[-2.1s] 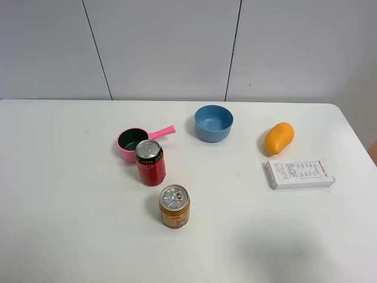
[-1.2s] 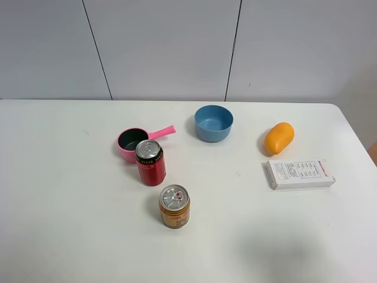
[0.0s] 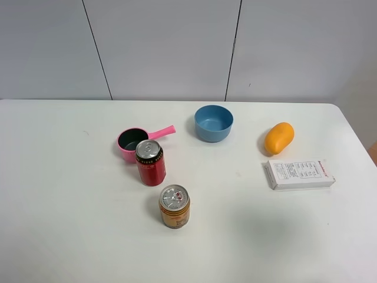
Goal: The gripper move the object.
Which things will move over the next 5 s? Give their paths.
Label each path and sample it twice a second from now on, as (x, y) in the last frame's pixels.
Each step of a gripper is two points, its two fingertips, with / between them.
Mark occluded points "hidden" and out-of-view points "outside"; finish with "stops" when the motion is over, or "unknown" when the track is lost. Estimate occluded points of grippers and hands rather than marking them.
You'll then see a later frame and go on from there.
orange mango: (279, 138) (279, 138) (279, 138) (279, 138) (279, 138) (279, 138) (279, 138) (279, 138) (279, 139) (283, 133) (280, 109)
black robot gripper: outside outside (355, 80)/(376, 96) (324, 96)/(371, 112) (293, 118)/(336, 131) (278, 121)/(316, 130) (265, 132)/(300, 139) (260, 137)/(295, 143) (263, 138)/(293, 142) (267, 133)/(297, 137) (263, 110)/(295, 113)

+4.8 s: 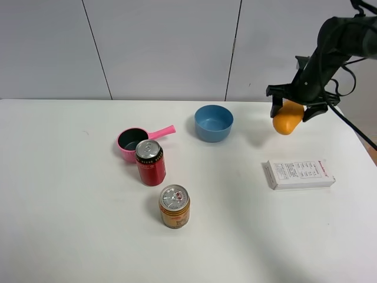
orange mango: (289, 117) (262, 95) (247, 116) (233, 137) (219, 157) (207, 163) (200, 166) stops
black robot gripper: (272, 117)/(304, 121) (244, 99)/(277, 97) (231, 121)/(262, 115) (217, 144)/(248, 134) (204, 166)/(233, 152) (192, 172)/(220, 157) (186, 176)/(212, 160) (185, 179)/(214, 161) (181, 173)/(213, 155) (184, 153)/(221, 136) (224, 108)/(269, 96)

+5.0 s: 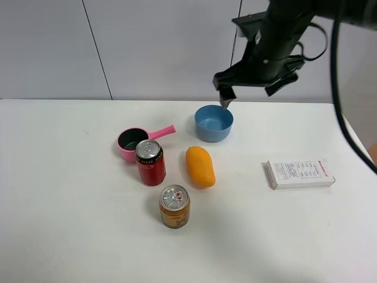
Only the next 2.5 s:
black robot gripper: (224, 108)/(269, 96) (300, 76)/(361, 64) outside outside outside outside

